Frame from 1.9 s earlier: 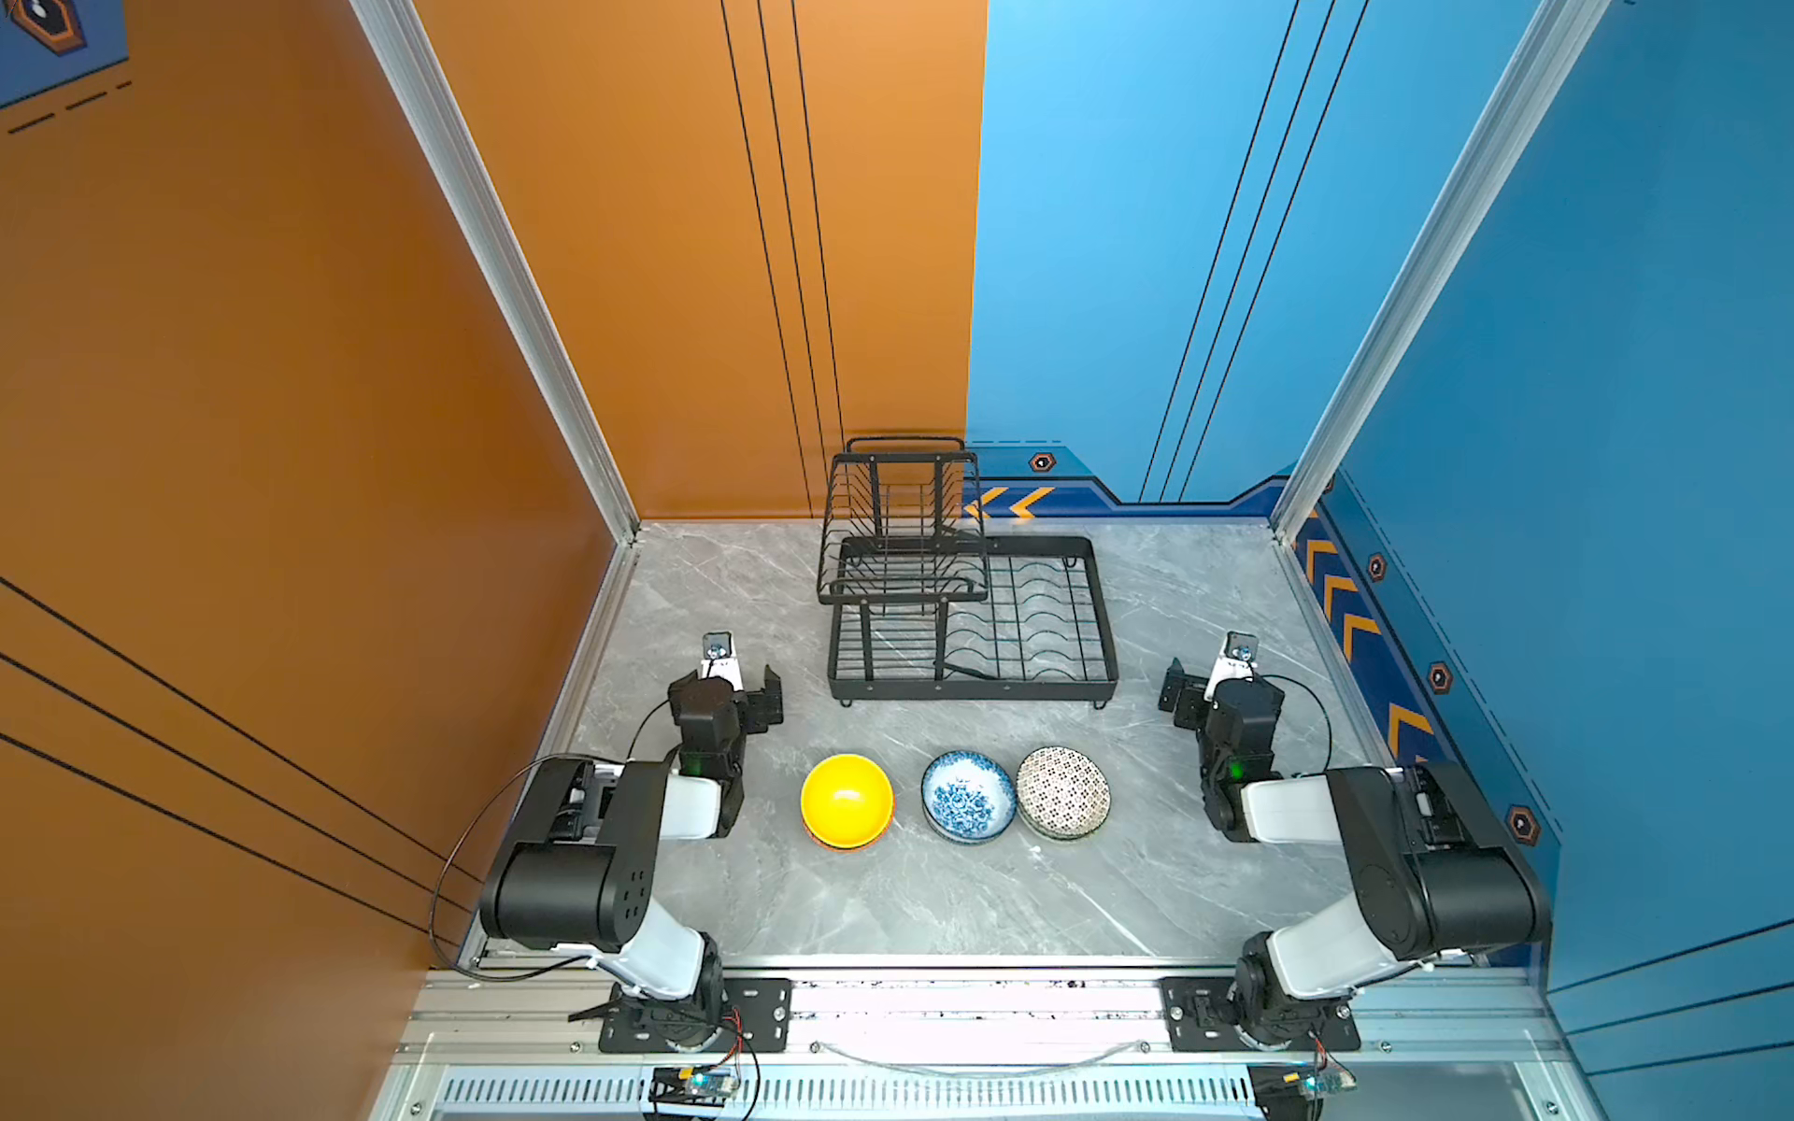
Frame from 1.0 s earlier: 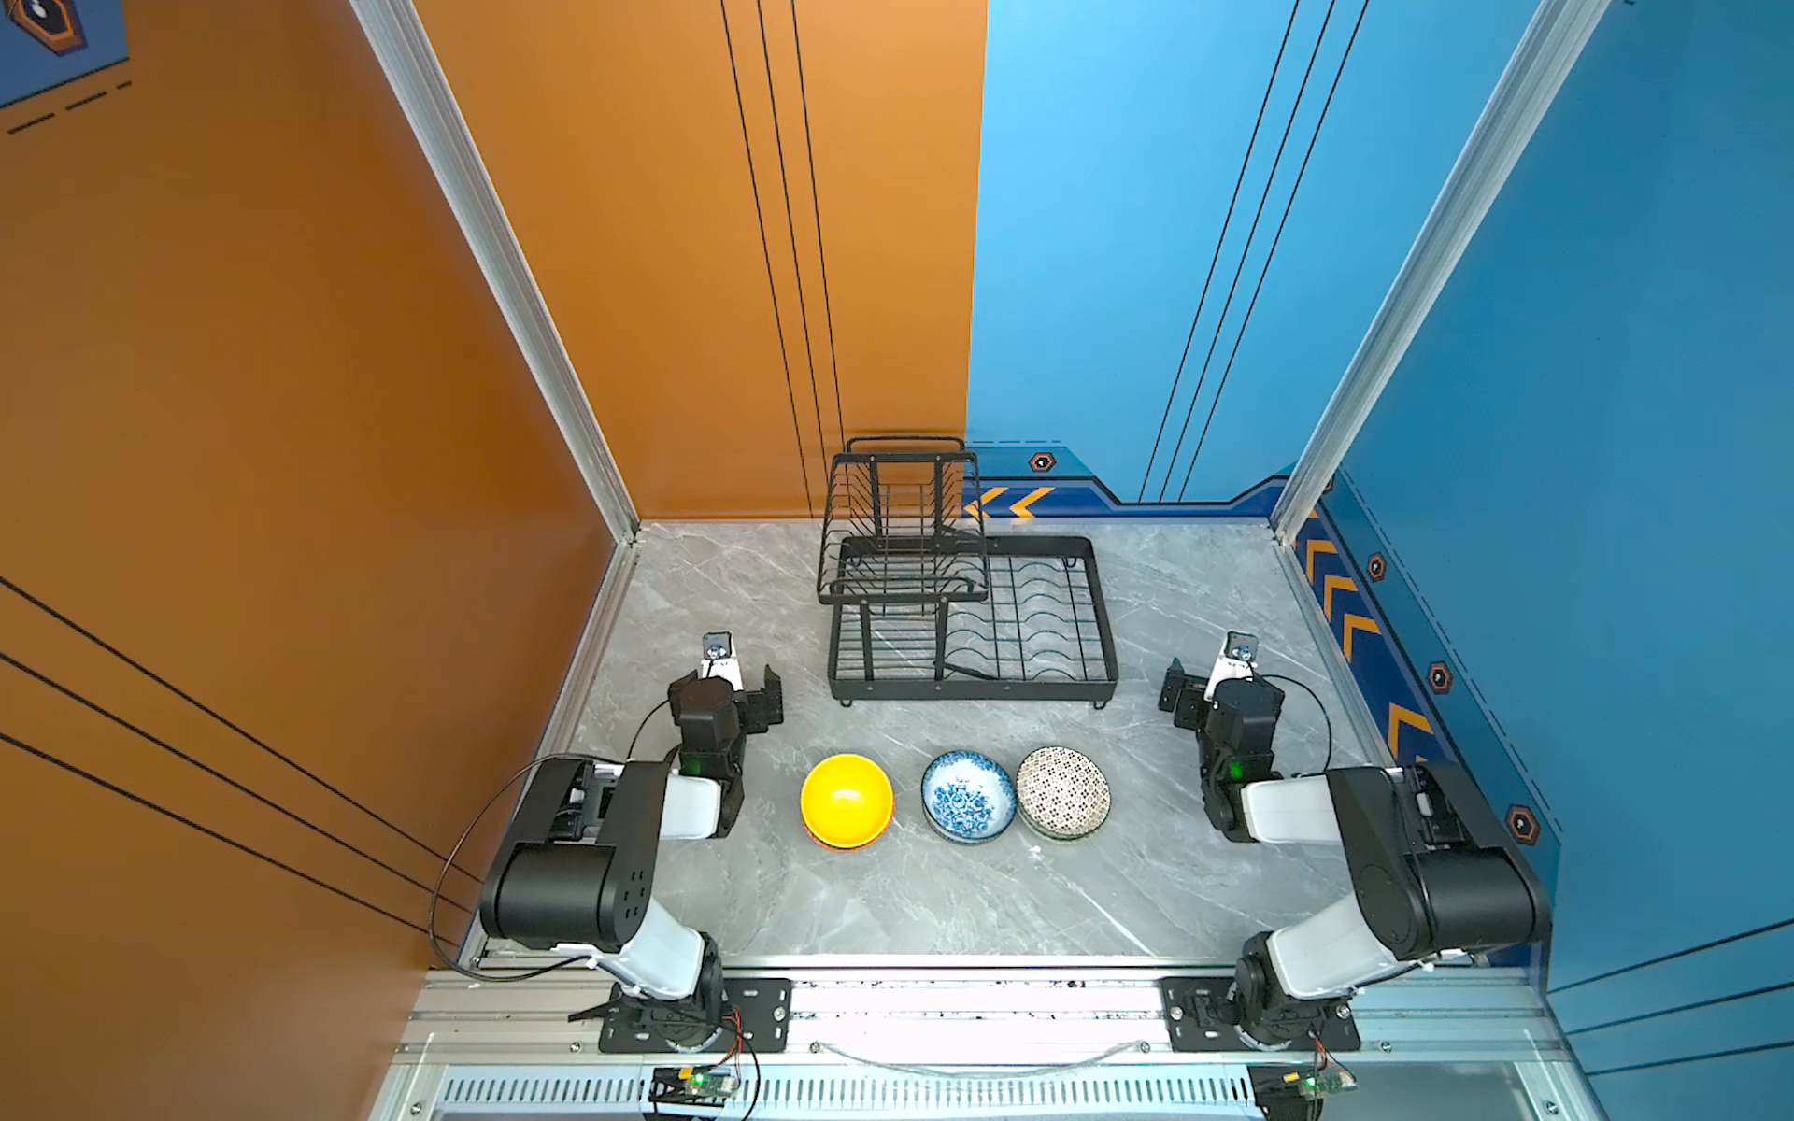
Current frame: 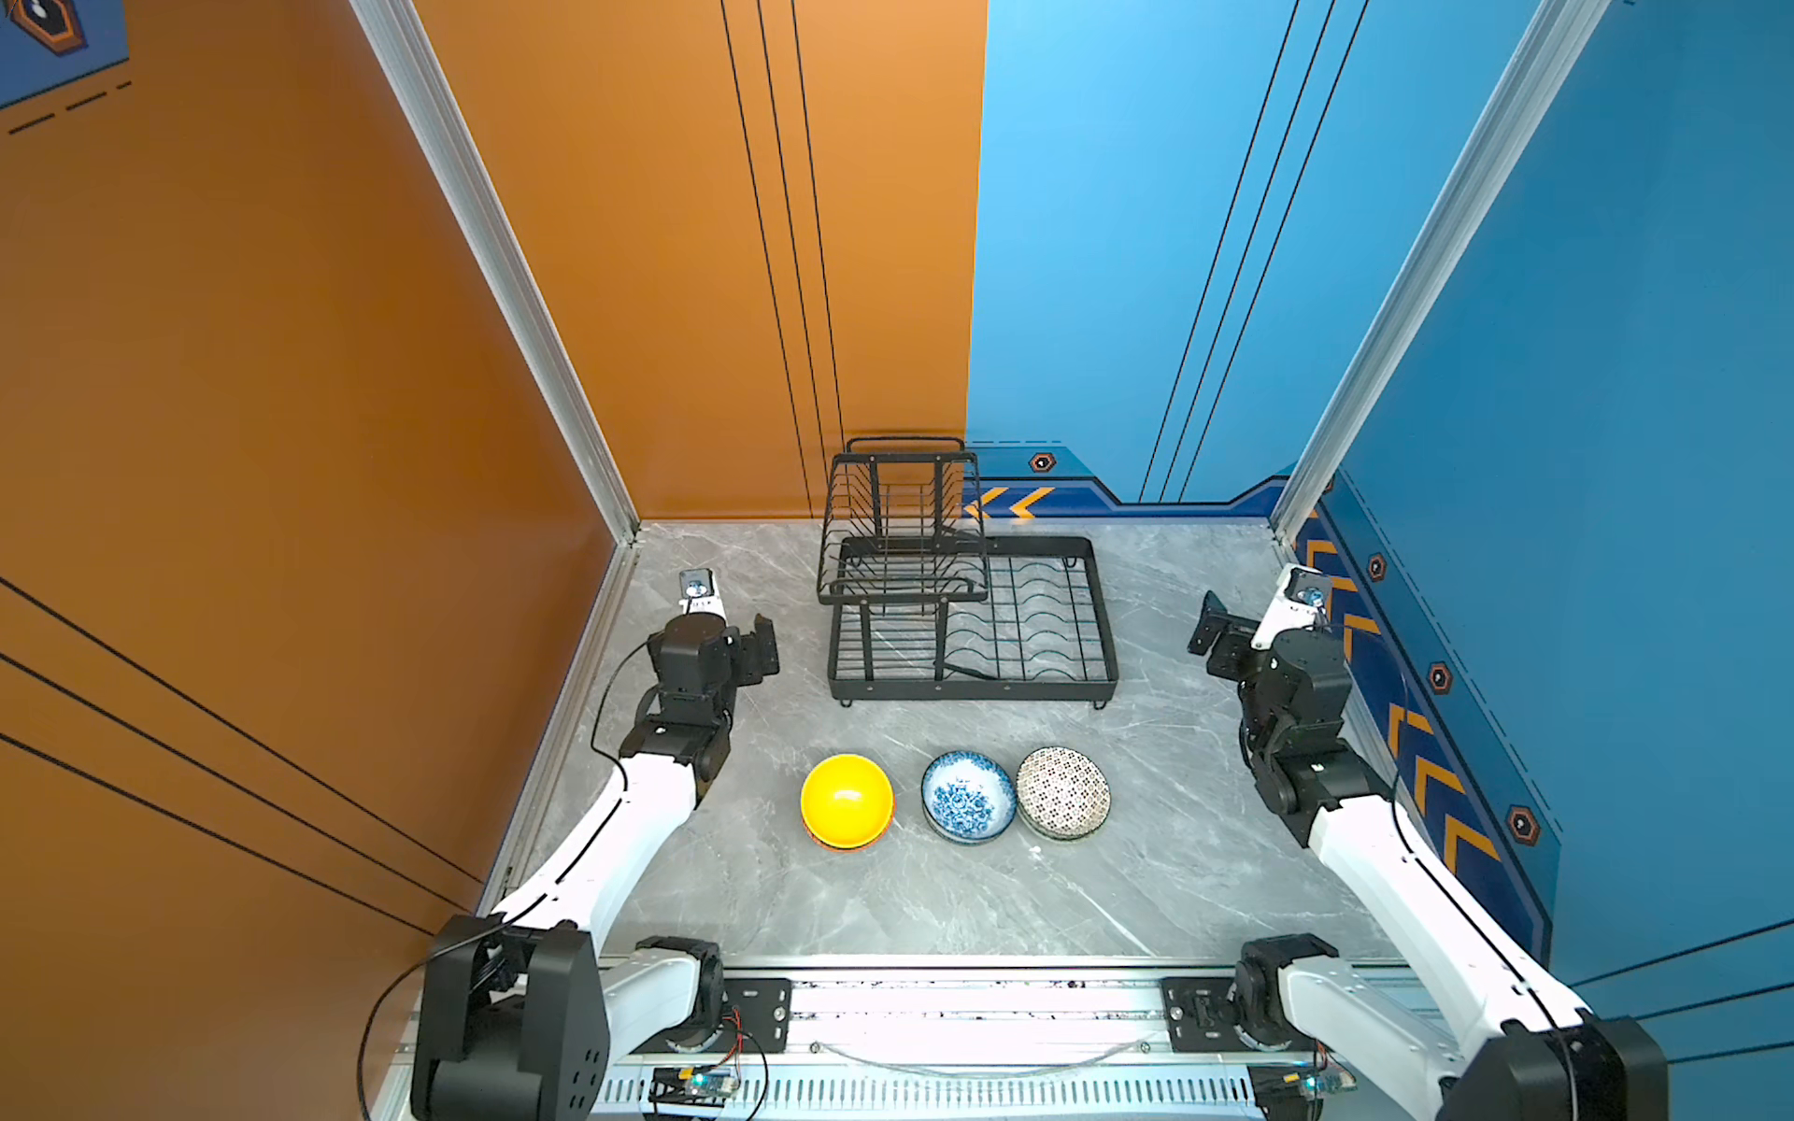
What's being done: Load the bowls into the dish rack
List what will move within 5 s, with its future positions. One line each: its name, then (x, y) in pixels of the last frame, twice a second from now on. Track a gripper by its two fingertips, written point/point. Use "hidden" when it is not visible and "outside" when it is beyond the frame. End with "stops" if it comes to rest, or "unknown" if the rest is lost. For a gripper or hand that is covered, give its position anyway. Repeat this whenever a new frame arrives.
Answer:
robot's left gripper: (687, 629)/(760, 621) (698, 661)/(776, 656) (729, 731)/(804, 729) (762, 764)/(828, 765) (785, 777)/(823, 777) (799, 784)/(823, 784) (809, 788)/(816, 789) (804, 781)/(807, 782) (811, 783)/(816, 785) stops
robot's right gripper: (1214, 597)/(1296, 618) (1181, 611)/(1263, 624) (1175, 635)/(1257, 646) (1173, 636)/(1255, 646) (1146, 644)/(1223, 646) stops

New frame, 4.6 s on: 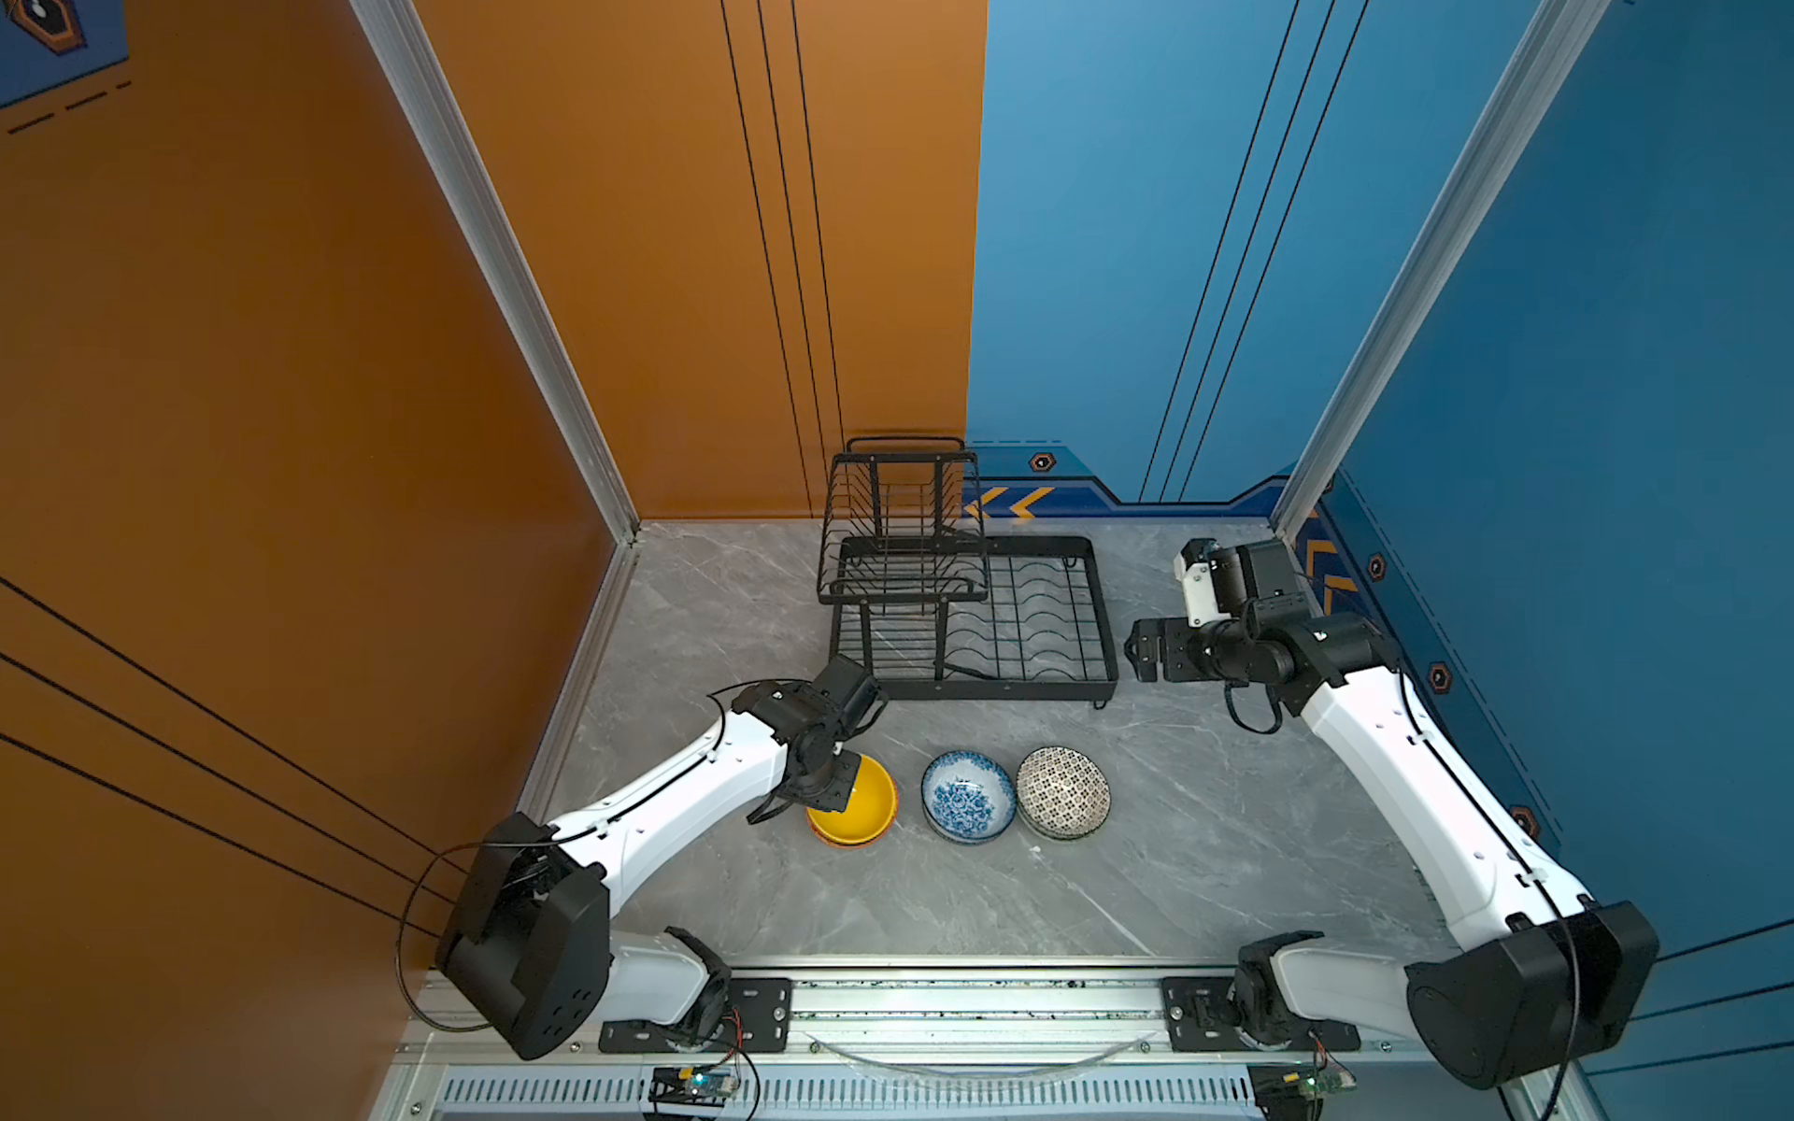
yellow bowl: (852, 799) (864, 772) (876, 745) (895, 719) (927, 696) (945, 683) (952, 671) (982, 654) (1057, 622) (1047, 597) (1039, 584)
robot's left gripper: (807, 786)/(827, 792) (816, 790)/(819, 791) (817, 757)/(820, 758) (865, 709)/(868, 711) (895, 682)/(899, 683) (906, 669)/(910, 670) (912, 658)/(916, 658) (870, 641)/(944, 659) (806, 647)/(881, 665) stops
robot's right gripper: (1131, 649)/(1207, 645) (1133, 648)/(1210, 644) (1133, 643)/(1209, 638) (1065, 661)/(1136, 642) (982, 681)/(1050, 658) (968, 669)/(1014, 660) (984, 659)/(992, 657) (1009, 643)/(1012, 642) (1096, 590)/(1099, 588) (1075, 563)/(1078, 561) (1067, 546)/(1069, 544)

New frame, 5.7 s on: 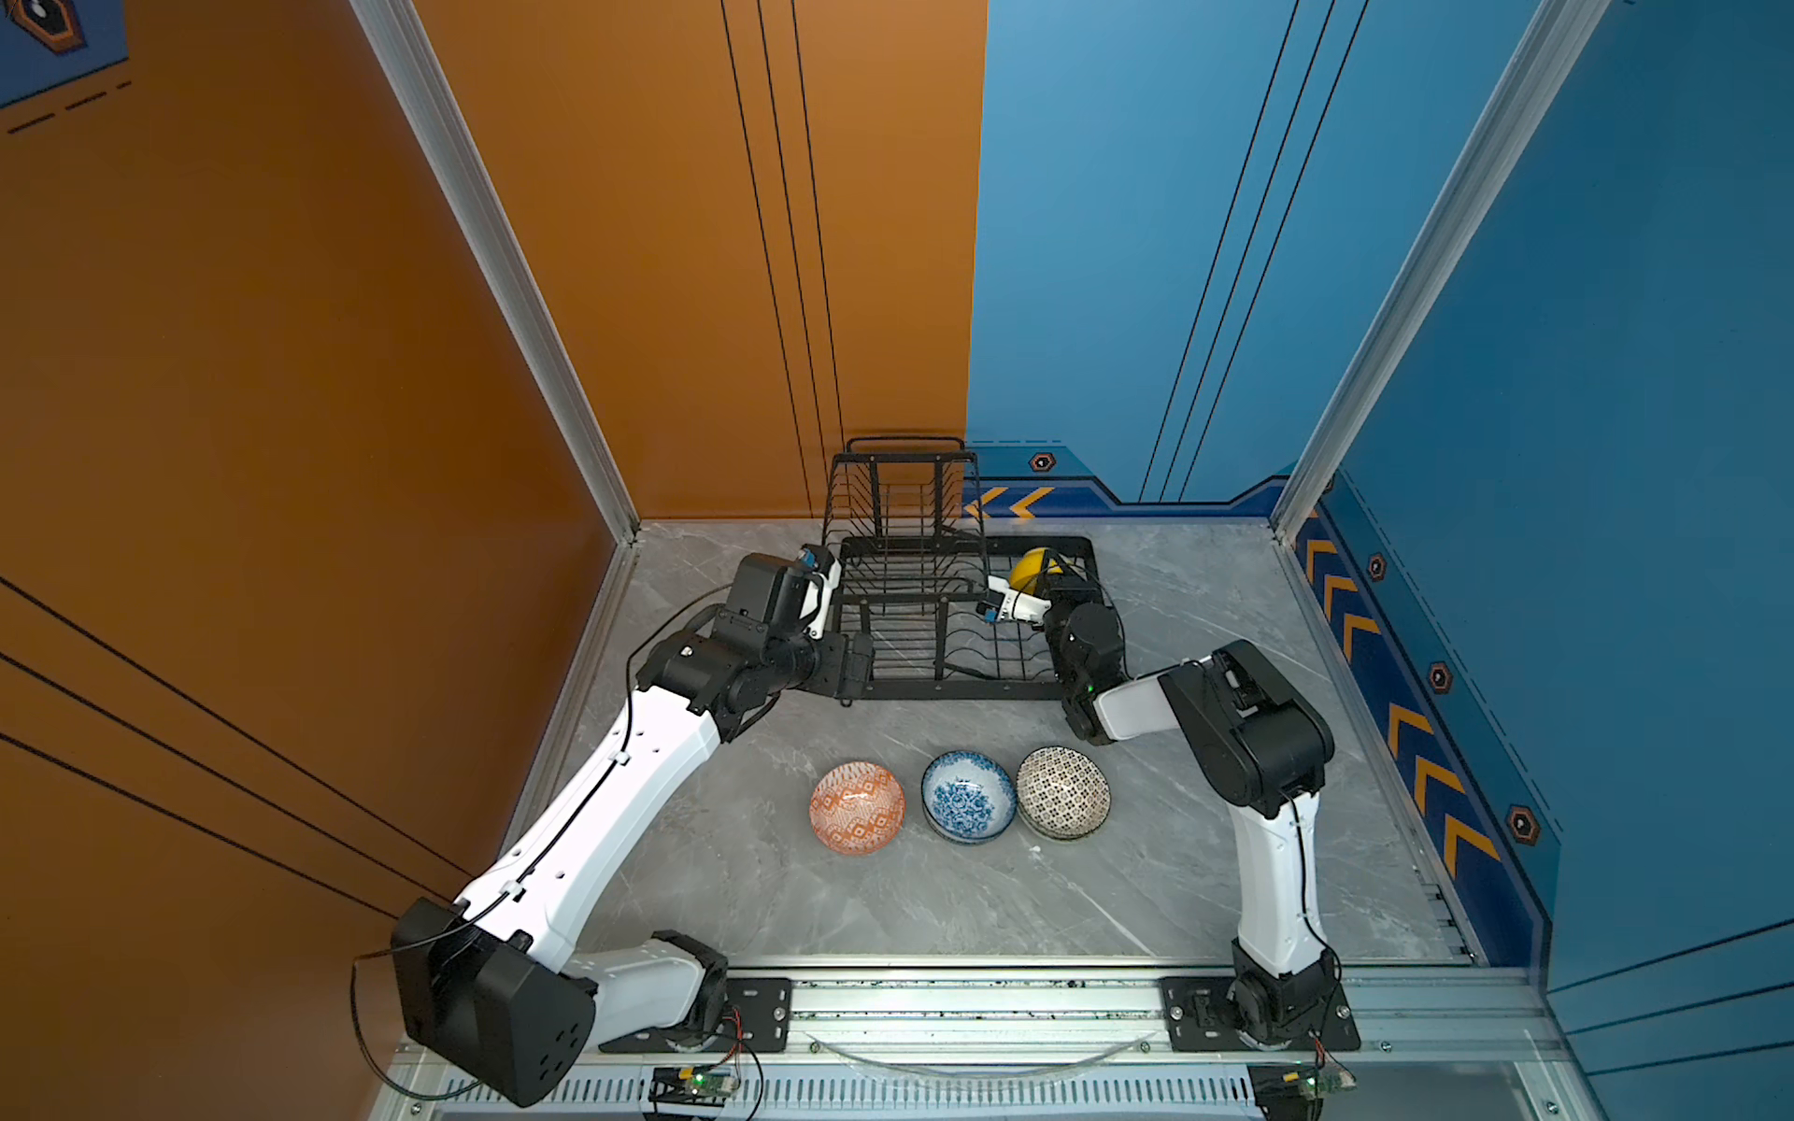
yellow bowl: (1034, 575) (1021, 555) (1004, 555) (980, 558) (966, 553) (957, 550) (957, 545) (959, 542) (957, 546) stops
robot's right gripper: (1051, 552)/(1051, 550) (1033, 530)/(1033, 528) (1013, 530)/(1014, 528) (994, 533)/(995, 531) (980, 531)/(981, 529) (969, 526)/(970, 524) (971, 523)/(971, 522) (975, 515)/(975, 514) (972, 525)/(972, 523) stops

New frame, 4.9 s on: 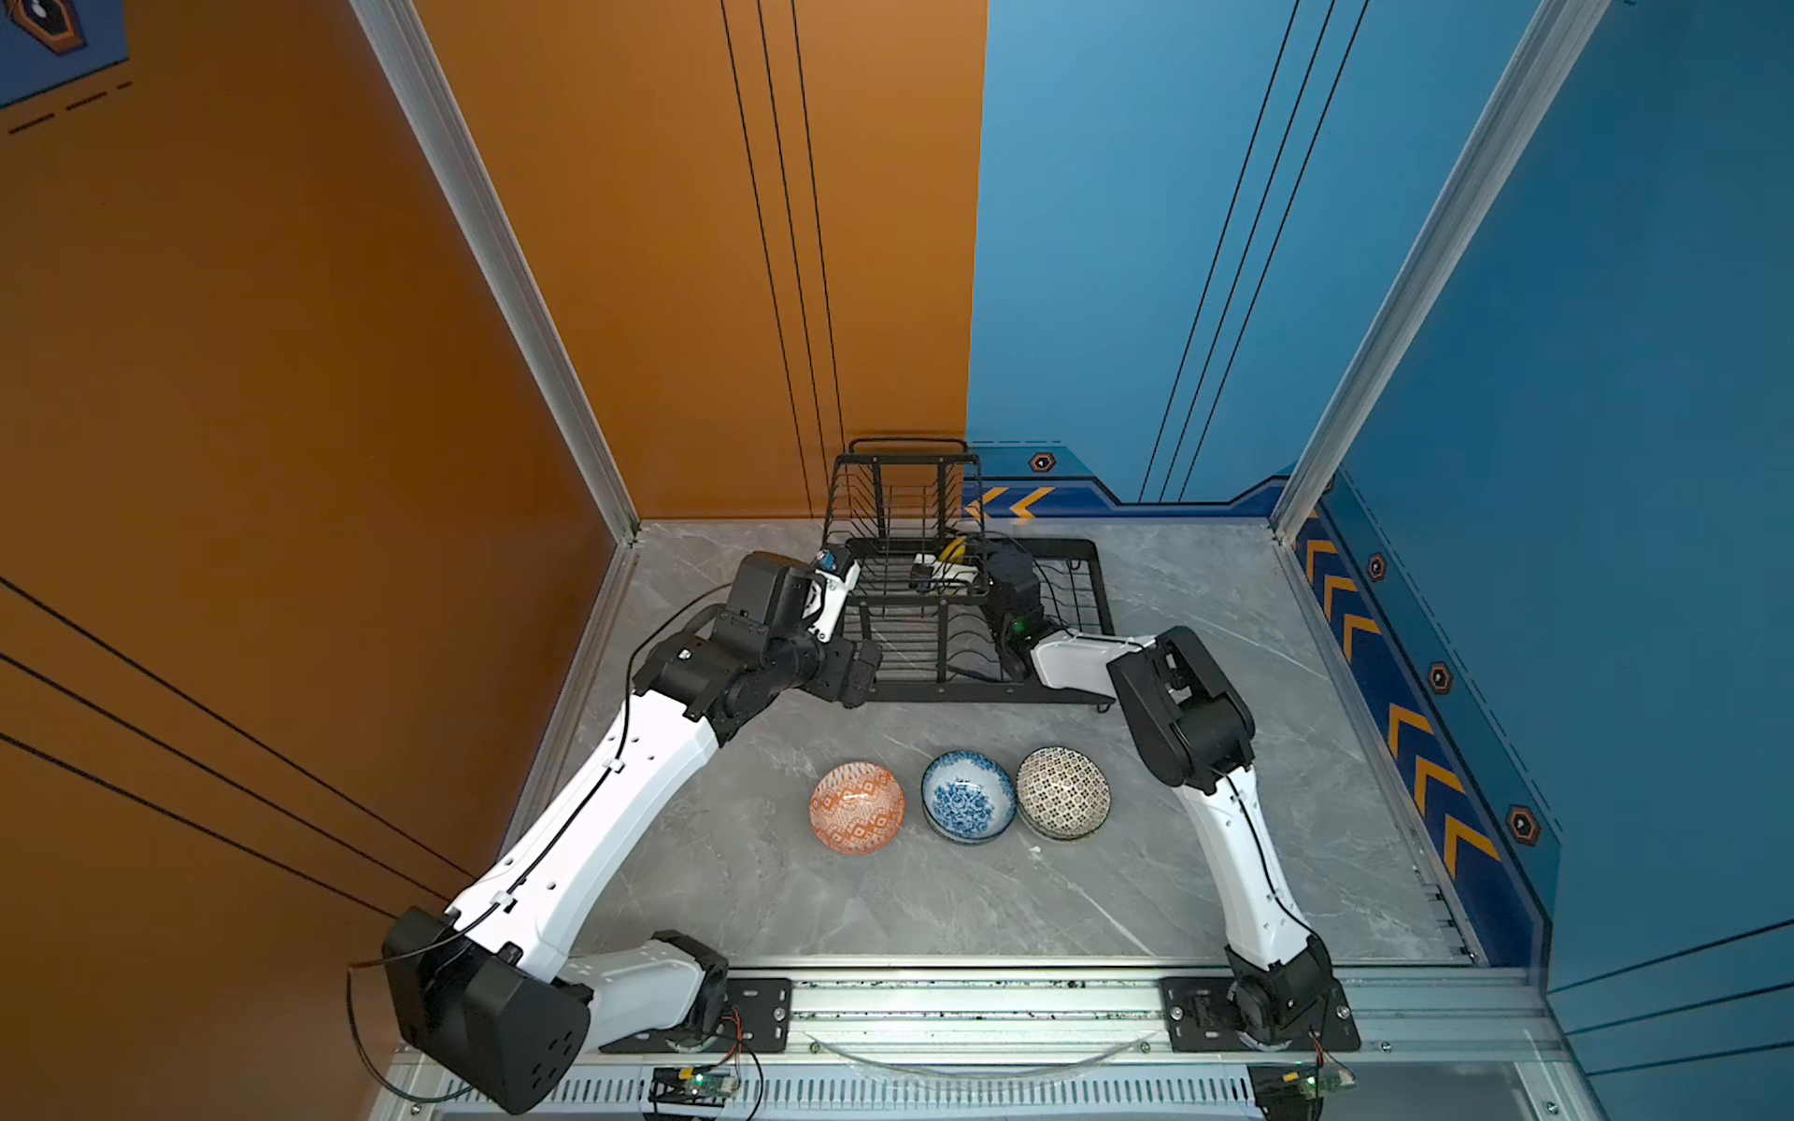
robot's left gripper: (813, 633)/(880, 661) (809, 636)/(877, 665) (809, 636)/(877, 665) (809, 637)/(877, 665) (809, 636)/(877, 665) (807, 636)/(875, 665) (794, 643)/(863, 669) (782, 661)/(854, 680) (772, 706)/(843, 713) (768, 768)/(839, 765) (798, 803)/(830, 800)
robot's right gripper: (972, 537)/(972, 535) (971, 545)/(971, 543) (970, 551)/(970, 548) (971, 562)/(974, 549) (977, 575)/(988, 528) (995, 582)/(1010, 533) (1026, 586)/(1055, 537) (1061, 602)/(1113, 553) (1067, 617)/(1135, 580) (1069, 618)/(1138, 593) (1056, 626)/(1123, 603)

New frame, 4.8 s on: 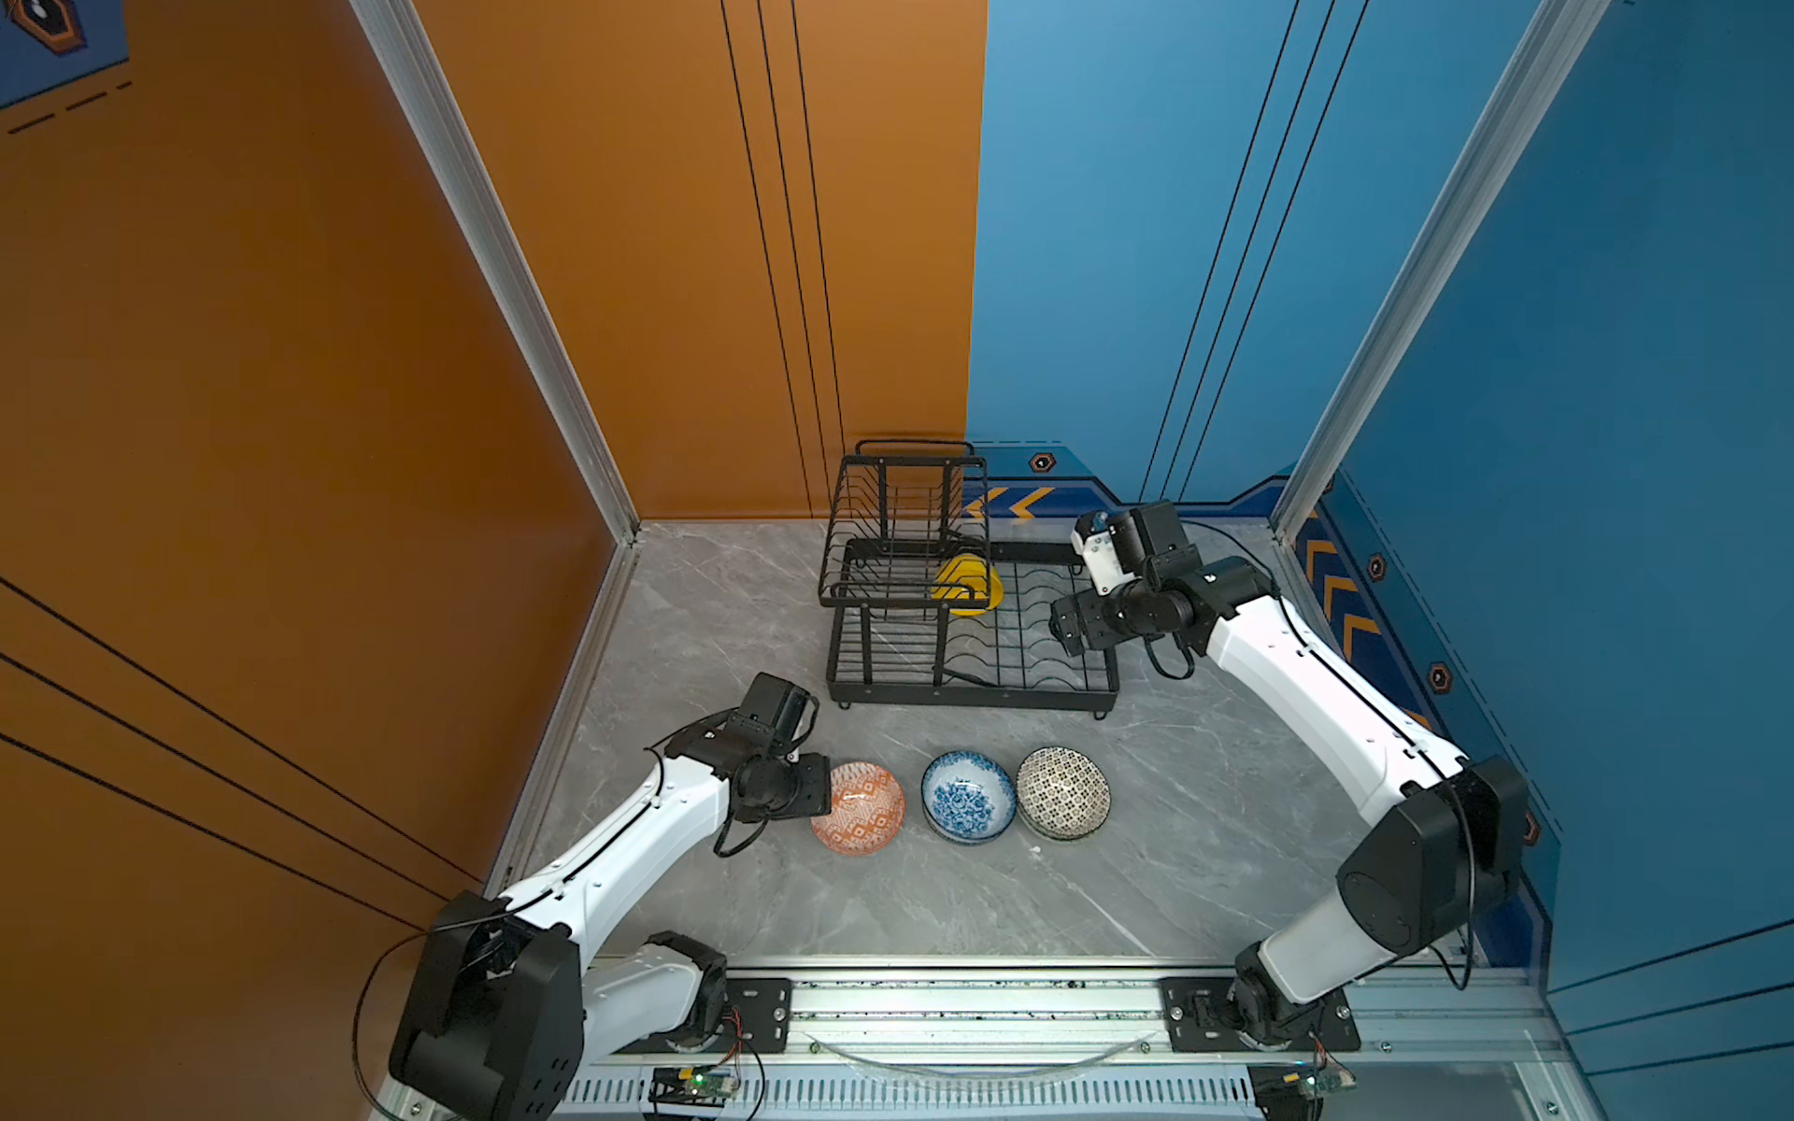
red patterned bowl: (855, 807) (855, 807) (849, 795) (855, 758) (894, 705) (930, 672) (941, 662) (953, 661) (960, 661) (1002, 659) (1066, 623)
robot's left gripper: (784, 801)/(830, 796) (818, 801)/(828, 800) (818, 799)/(821, 798) (807, 757)/(810, 757) (851, 679)/(853, 680) (894, 658)/(897, 659) (904, 641)/(907, 642) (919, 640)/(922, 641) (895, 633)/(943, 647) (873, 631)/(944, 654) (860, 627)/(930, 653)
robot's right gripper: (1057, 626)/(1124, 603) (1056, 626)/(1123, 603) (1058, 628)/(1125, 606) (1061, 627)/(1128, 604) (1040, 622)/(1102, 598) (980, 647)/(1036, 621) (967, 655)/(1005, 643) (984, 646)/(988, 645) (986, 649)/(989, 649) (1023, 643)/(1027, 641) (1115, 594)/(1119, 592)

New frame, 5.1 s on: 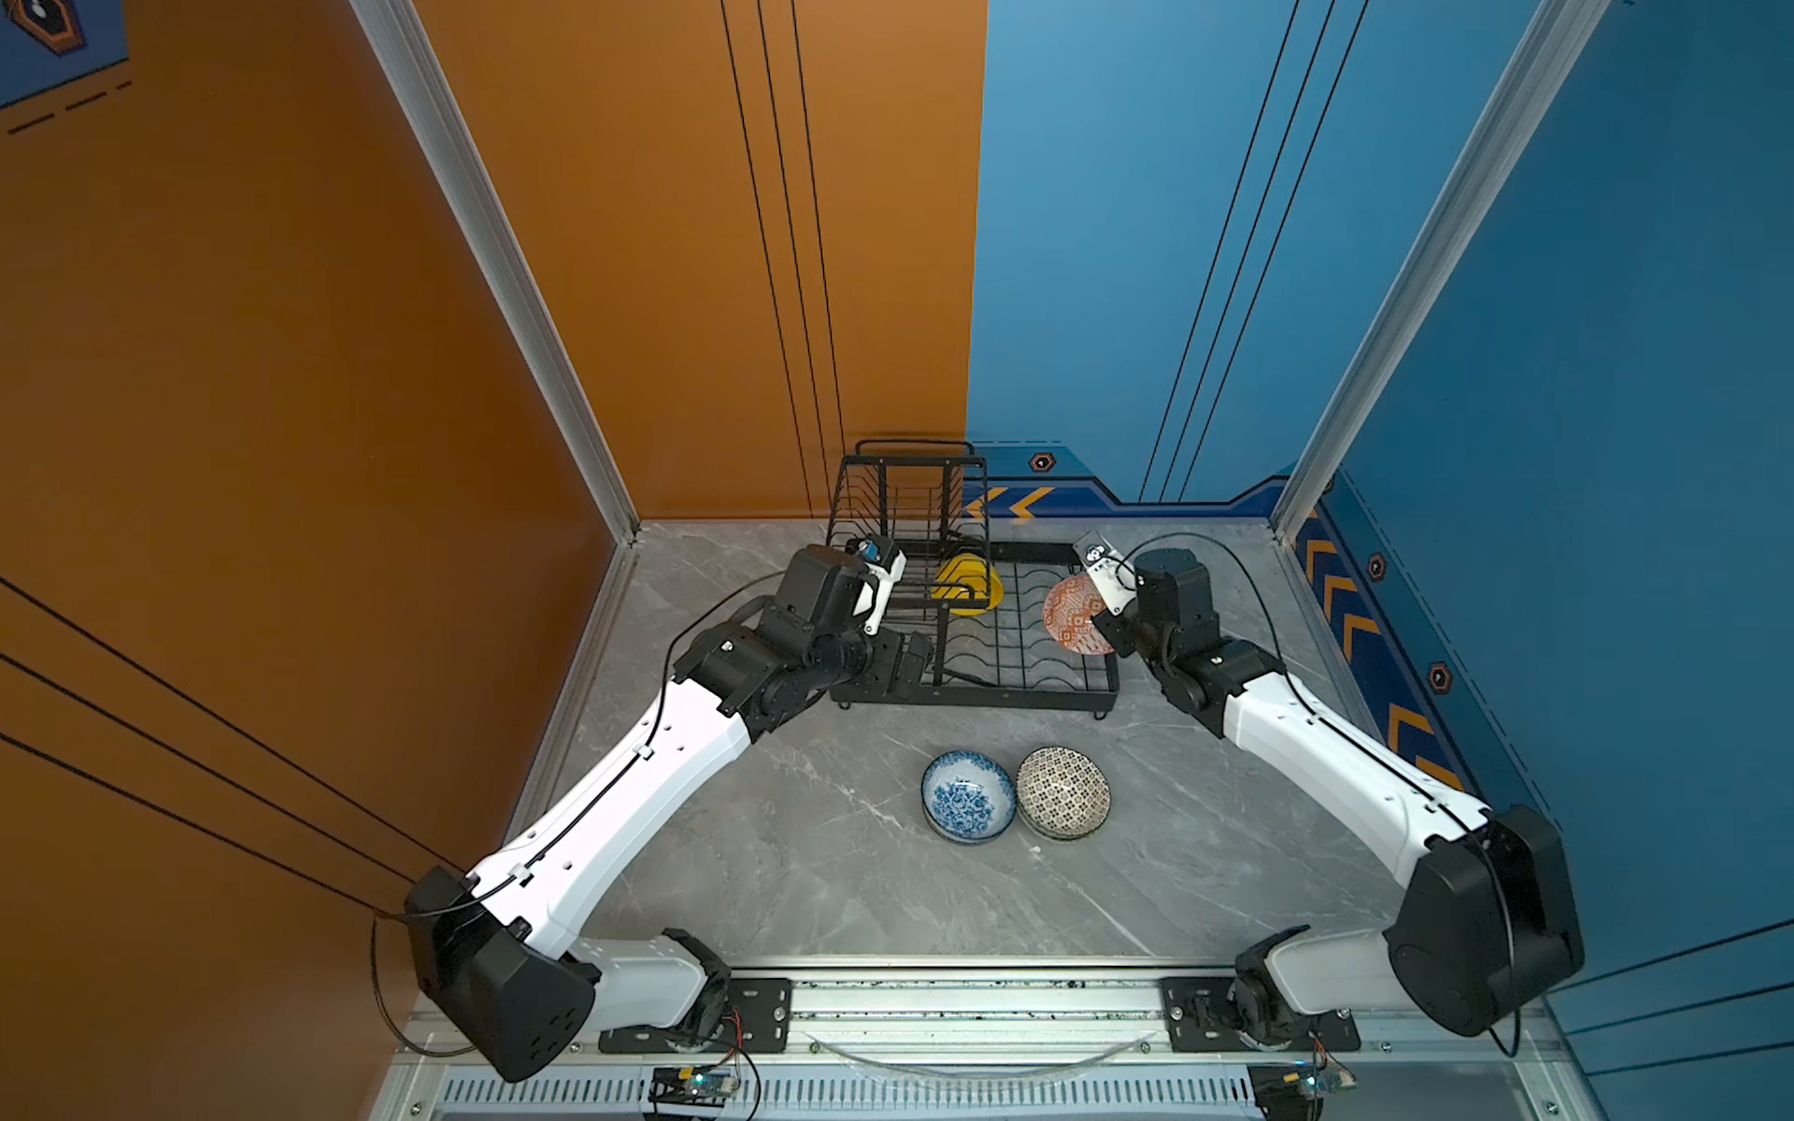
red patterned bowl: (1079, 614) (1062, 580) (1055, 561) (1046, 566) stops
robot's left gripper: (862, 628)/(931, 654) (854, 627)/(924, 654) (853, 633)/(923, 659) (853, 634)/(923, 661) (850, 635)/(920, 663) (849, 636)/(919, 663) (846, 642)/(916, 669) (846, 642)/(916, 670) (846, 642)/(916, 670) (840, 640)/(910, 666) (833, 650)/(903, 673)
robot's right gripper: (1117, 582)/(1120, 579) (1086, 544)/(1089, 542) (1070, 526)/(1071, 524) (1056, 535)/(1057, 533) (1053, 535)/(1053, 533) (1052, 535)/(1053, 533) (1053, 546)/(1053, 544) (1054, 548)/(1055, 544) (1051, 560)/(1059, 529) (1059, 546)/(1086, 494) (1077, 573)/(1138, 524)

